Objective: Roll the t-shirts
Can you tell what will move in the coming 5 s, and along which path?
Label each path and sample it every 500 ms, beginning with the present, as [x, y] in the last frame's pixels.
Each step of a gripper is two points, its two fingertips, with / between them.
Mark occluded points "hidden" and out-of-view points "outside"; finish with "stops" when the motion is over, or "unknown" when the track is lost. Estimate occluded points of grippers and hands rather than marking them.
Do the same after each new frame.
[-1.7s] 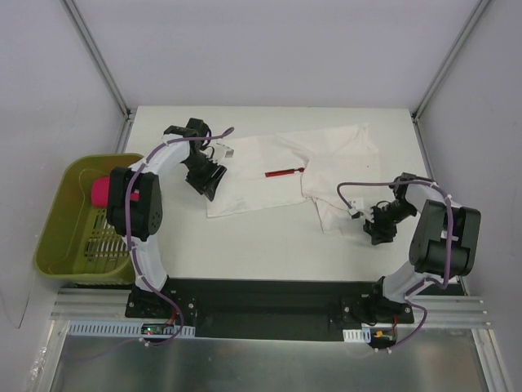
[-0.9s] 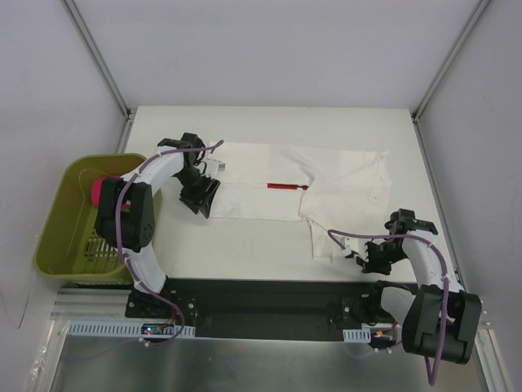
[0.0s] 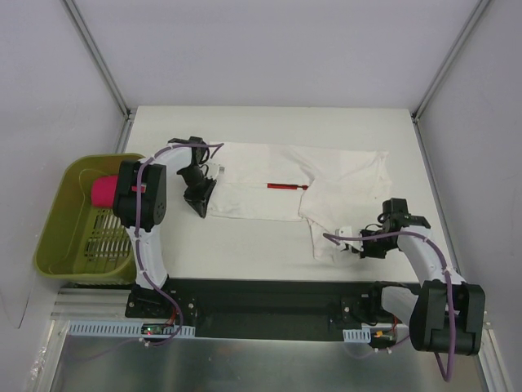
white t-shirt: [313, 192] [311, 189] [306, 184] [301, 177] [300, 172] [298, 167] [298, 167] [296, 167] [296, 167] [298, 177] [300, 190]
robot's left gripper: [204, 216]/[205, 216] [205, 209]/[206, 210] [206, 186]/[207, 186] [205, 172]/[206, 172] [206, 160]/[207, 161] [203, 160]/[204, 160] [202, 154]/[206, 155] [202, 147]/[207, 149] [205, 169]/[208, 170] [204, 177]/[204, 177] [193, 215]/[197, 216]
robot's right gripper: [360, 251]/[360, 251] [366, 232]/[366, 232] [378, 197]/[378, 197] [385, 170]/[385, 170] [386, 151]/[386, 151] [382, 138]/[382, 138] [377, 140]/[379, 139] [369, 154]/[383, 146] [367, 193]/[380, 186] [376, 203]/[378, 201] [383, 212]/[389, 208]

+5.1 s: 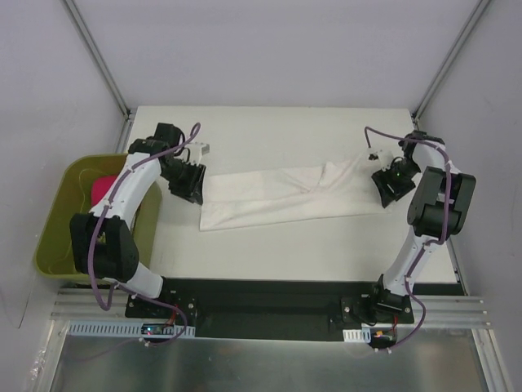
white t-shirt: [300, 194] [300, 194] [300, 194] [300, 194] [296, 194] [290, 194] [284, 198] [282, 201] stops
robot's left gripper: [195, 200]/[203, 202] [252, 145]/[260, 147] [300, 154]/[309, 155] [278, 180]/[279, 180] [220, 220]/[221, 220] [217, 232]/[218, 233] [231, 264]/[231, 265] [252, 191]/[259, 199] [279, 165]/[290, 166] [291, 162]/[299, 162] [298, 161]/[300, 161]
robot's right gripper: [384, 205]/[395, 199] [378, 162]/[393, 157] [372, 177]/[388, 173] [366, 195]/[368, 195] [353, 201]/[354, 200] [347, 184]/[348, 184] [334, 178]/[335, 177] [335, 174]/[345, 166] [359, 176]/[373, 170] [368, 189]/[382, 183] [368, 189]/[383, 184]

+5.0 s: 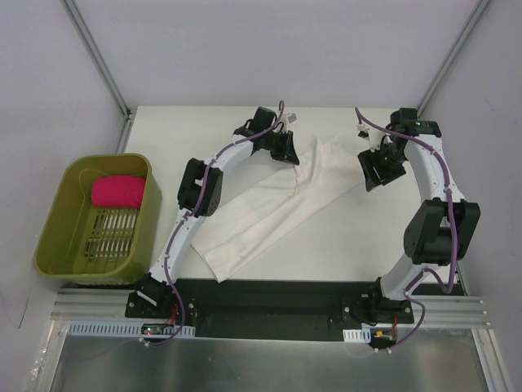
white t-shirt: [281, 203] [281, 203] [281, 203] [281, 203] [281, 203] [290, 194] [300, 186] [312, 189] [323, 192] stops
robot's left gripper: [298, 161]/[299, 161] [292, 152]/[293, 152] [256, 170]/[266, 172] [253, 202]/[253, 202] [234, 236]/[235, 236] [243, 226]/[244, 228] [285, 224]/[285, 226] [319, 245]/[319, 247] [316, 206]/[319, 211] [229, 185]/[236, 188] [214, 183]/[222, 187]
robot's right gripper: [368, 189]/[383, 184] [367, 185]/[381, 179] [365, 185]/[379, 179] [358, 171]/[367, 166] [353, 177]/[355, 175] [356, 139]/[360, 134] [355, 132]/[363, 127] [362, 149]/[371, 144] [372, 149]/[373, 148] [327, 145]/[327, 145] [307, 154]/[307, 154]

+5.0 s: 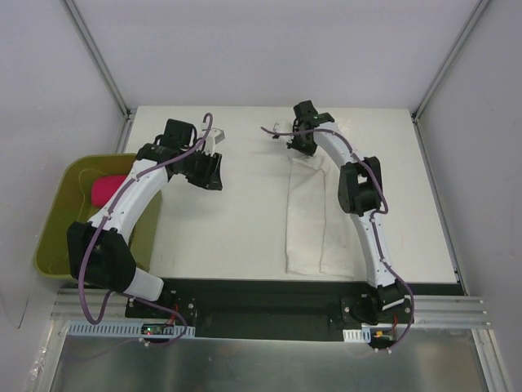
white t-shirt: [323, 192] [313, 185] [307, 181] [304, 182] [302, 182] [300, 183] [300, 183] [300, 183] [300, 183] [300, 183] [300, 178]
robot's left gripper: [215, 184]/[223, 187] [208, 182]/[217, 186] [235, 184]/[244, 187] [291, 218]/[295, 221] [277, 238]/[283, 241] [259, 234]/[272, 237] [263, 254]/[277, 251] [269, 262]/[278, 259] [271, 261]/[274, 260] [273, 256]/[274, 256] [270, 247]/[271, 247]
robot's right gripper: [308, 153]/[308, 153] [290, 144]/[290, 144] [305, 133]/[319, 120] [345, 186]/[370, 185] [344, 206]/[366, 214] [339, 241]/[353, 248] [329, 255]/[340, 264] [327, 259]/[335, 265] [331, 261]/[334, 263] [329, 256]/[329, 256] [330, 251]/[330, 251]

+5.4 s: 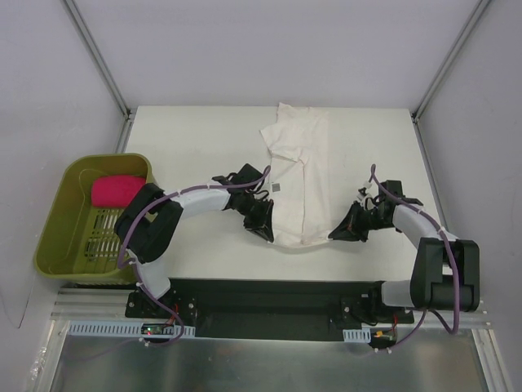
robot's left gripper: [272, 239]/[273, 239] [270, 231]/[271, 231] [270, 228]/[272, 228] [251, 213]/[258, 213] [277, 226]/[278, 227] [286, 216]/[287, 217] [263, 201]/[268, 209] [273, 221]/[271, 235] [276, 229]/[276, 230] [277, 235]/[277, 236] [273, 230]/[274, 230]
robot's right gripper: [330, 236]/[330, 236] [330, 229]/[330, 229] [329, 228]/[329, 228] [330, 194]/[335, 198] [333, 205]/[339, 206] [334, 205]/[340, 206] [336, 188]/[349, 187] [340, 202]/[354, 191] [337, 221]/[348, 202] [319, 245]/[320, 221] [312, 251]/[311, 226]

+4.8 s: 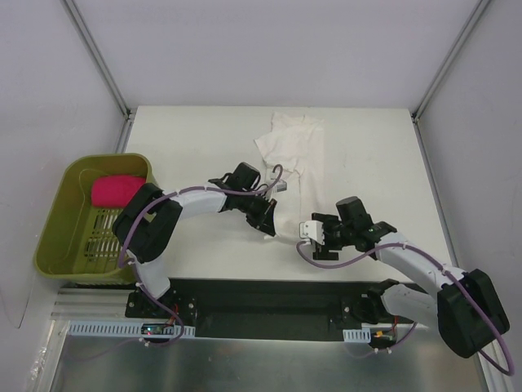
robot's left gripper: [275, 233]/[276, 233] [273, 229]/[274, 229] [252, 219]/[259, 226] [259, 220]/[261, 237] [269, 223]/[269, 240] [275, 232]/[275, 234] [275, 228]/[275, 229] [274, 226]/[274, 227] [265, 217]/[267, 219] [263, 221]/[263, 237] [277, 224]/[275, 239]
robot's right gripper: [315, 252]/[314, 227] [304, 243]/[304, 225] [303, 230]/[303, 228] [305, 233]/[305, 232] [305, 234]/[305, 232] [308, 237]/[308, 235] [310, 244]/[310, 243] [309, 241]/[309, 240] [307, 234]/[307, 234] stops

